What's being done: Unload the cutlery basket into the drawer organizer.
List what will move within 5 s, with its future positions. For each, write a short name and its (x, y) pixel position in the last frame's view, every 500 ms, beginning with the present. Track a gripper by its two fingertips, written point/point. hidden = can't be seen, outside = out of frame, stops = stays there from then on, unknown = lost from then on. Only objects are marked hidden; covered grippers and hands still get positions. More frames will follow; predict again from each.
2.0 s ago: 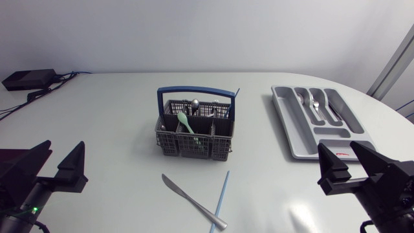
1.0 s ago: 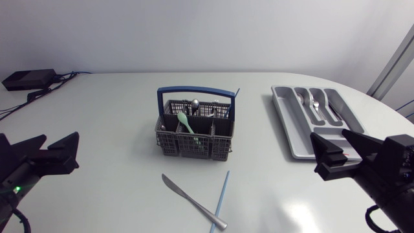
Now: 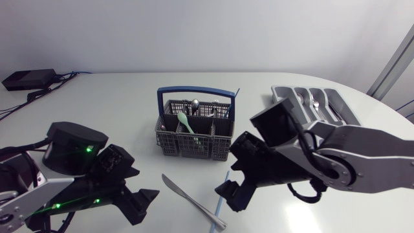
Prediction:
metal table knife: (193, 201) (193, 201) (193, 200) (191, 203) (197, 202) (245, 177) (293, 152) (342, 127) (349, 110) (338, 110) (337, 112)
robot's left gripper: (139, 172)/(160, 194) (143, 174)/(159, 202) (142, 173)/(158, 201) (141, 175)/(156, 204) (141, 176)/(156, 205) (143, 172)/(159, 200) (146, 172)/(161, 201) (148, 174)/(163, 202) stops
robot's right gripper: (215, 193)/(234, 170) (201, 216)/(211, 197) (199, 209)/(204, 199) (198, 208)/(199, 206) (205, 209)/(206, 207) (250, 210)/(251, 208) (304, 181)/(305, 180) (342, 136)/(343, 136) (353, 112)/(354, 112) (340, 112)/(342, 112) (338, 120)/(340, 120)

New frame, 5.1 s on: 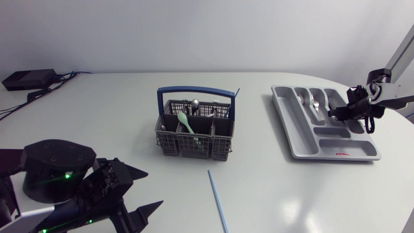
blue chopstick: (218, 203) (218, 203) (218, 203) (218, 203) (219, 203) (221, 197) (251, 188) (301, 125) (304, 121) (294, 133) (294, 133)
robot's left gripper: (148, 174)/(163, 205) (148, 176)/(164, 206) (148, 176)/(164, 205) (142, 171)/(159, 194) (143, 172)/(160, 194) (142, 170)/(159, 192) (141, 168)/(158, 191) (140, 169)/(158, 191) (129, 148)/(149, 165) (129, 139)/(149, 152) (135, 136)/(154, 147)
robot's right gripper: (337, 119)/(344, 119) (299, 127)/(319, 122) (242, 177)/(261, 165) (219, 212)/(238, 197) (220, 211)/(231, 201) (226, 204)/(227, 201) (261, 200)/(262, 199) (308, 121)/(309, 120) (305, 128)/(306, 128) (293, 129)/(302, 130) (257, 109)/(271, 109)

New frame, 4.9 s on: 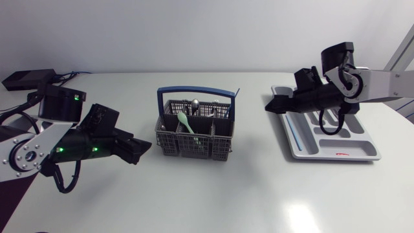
blue chopstick: (228, 111) (228, 111) (226, 110) (224, 109) (224, 108) (227, 112) (235, 130) (239, 141) (239, 141) (239, 141) (240, 135)
grey cutlery basket with blue handle: (195, 126) (195, 126) (194, 124) (193, 123) (193, 123) (194, 126) (197, 139) (198, 146) stops
robot's left gripper: (134, 135)/(153, 145) (137, 135)/(156, 146) (137, 137)/(155, 147) (137, 137)/(155, 147) (127, 130)/(145, 136) (141, 130)/(155, 134) (138, 132)/(153, 138) (133, 131)/(149, 140) (145, 143)/(160, 156) (145, 148)/(159, 162) (144, 149)/(158, 163)
robot's right gripper: (265, 110)/(279, 110) (233, 100)/(247, 100) (227, 99)/(233, 99) (226, 97)/(231, 97) (230, 101)/(237, 102) (225, 102)/(232, 104) (220, 123)/(227, 123) (255, 127)/(266, 127) (247, 136)/(258, 135) (240, 131)/(245, 130) (238, 128)/(239, 128)

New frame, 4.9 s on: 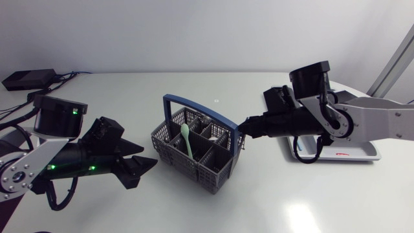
blue chopstick: (237, 140) (249, 115) (305, 110) (307, 119) (305, 125) (299, 128) (297, 131) (297, 131) hidden hidden (297, 131)
grey cutlery basket with blue handle: (198, 146) (198, 146) (198, 146) (198, 146) (198, 146) (198, 146) (198, 146) (198, 146) (198, 145) (199, 141) (208, 134)
small metal teaspoon: (167, 145) (167, 145) (167, 145) (167, 145) (167, 145) (167, 145) (167, 145) (167, 145) (167, 145) (171, 145) (181, 144)
robot's left gripper: (144, 149)/(159, 163) (142, 148)/(157, 162) (139, 146)/(154, 161) (139, 146)/(154, 163) (140, 146)/(155, 164) (140, 145)/(155, 164) (137, 138)/(153, 155) (131, 122)/(148, 135) (133, 120)/(149, 129) (145, 125)/(160, 135) (148, 133)/(163, 144)
robot's right gripper: (238, 129)/(239, 129) (252, 101)/(252, 101) (315, 86)/(316, 86) (317, 106)/(318, 106) (301, 110)/(303, 110) (294, 110)/(300, 110) (282, 101)/(299, 100) (239, 131)/(257, 124) (228, 148)/(235, 143) (235, 141)/(241, 138) (238, 126)/(243, 124)

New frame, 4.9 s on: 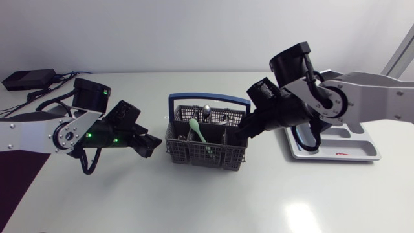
grey cutlery basket with blue handle: (208, 134) (209, 132) (210, 131) (210, 131) (205, 130) (199, 128) stops
robot's left gripper: (148, 131)/(163, 142) (142, 128)/(158, 141) (145, 129)/(161, 144) (154, 133)/(168, 146) (154, 133)/(169, 145) (142, 126)/(158, 138) (138, 125)/(155, 141) (139, 131)/(156, 148) stops
robot's right gripper: (239, 128)/(244, 125) (225, 124)/(232, 119) (235, 129)/(245, 124) (252, 135)/(262, 131) (245, 137)/(254, 133) (244, 134)/(255, 129) (210, 121)/(223, 113) (182, 131)/(194, 123) (170, 135)/(183, 127) (173, 136)/(180, 131) (173, 136)/(177, 133)

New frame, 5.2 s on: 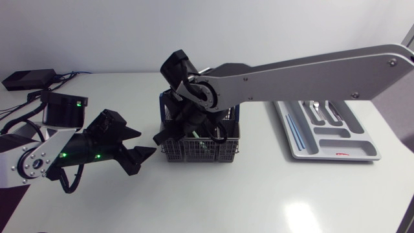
grey cutlery basket with blue handle: (200, 129) (205, 134) (208, 135) (209, 135) (211, 137) stops
small metal teaspoon: (175, 142) (178, 143) (179, 143) (180, 140) (181, 141) (182, 143) (181, 139) (206, 117) (287, 130) (329, 139) (346, 143)
robot's left gripper: (141, 133)/(158, 151) (142, 134)/(158, 152) (143, 135)/(159, 153) (145, 135)/(160, 154) (147, 137)/(162, 155) (147, 138)/(162, 157) (147, 139)/(163, 158) (147, 140)/(162, 159) (150, 141)/(165, 161) stops
robot's right gripper: (173, 136)/(176, 134) (174, 136)/(175, 135) (173, 135)/(174, 134) (172, 130)/(174, 130) (174, 135)/(176, 134) (178, 133)/(180, 132) (169, 127)/(171, 126) (190, 101)/(192, 100) (284, 126)/(286, 126) (341, 136)/(344, 136) (333, 145)/(336, 145)

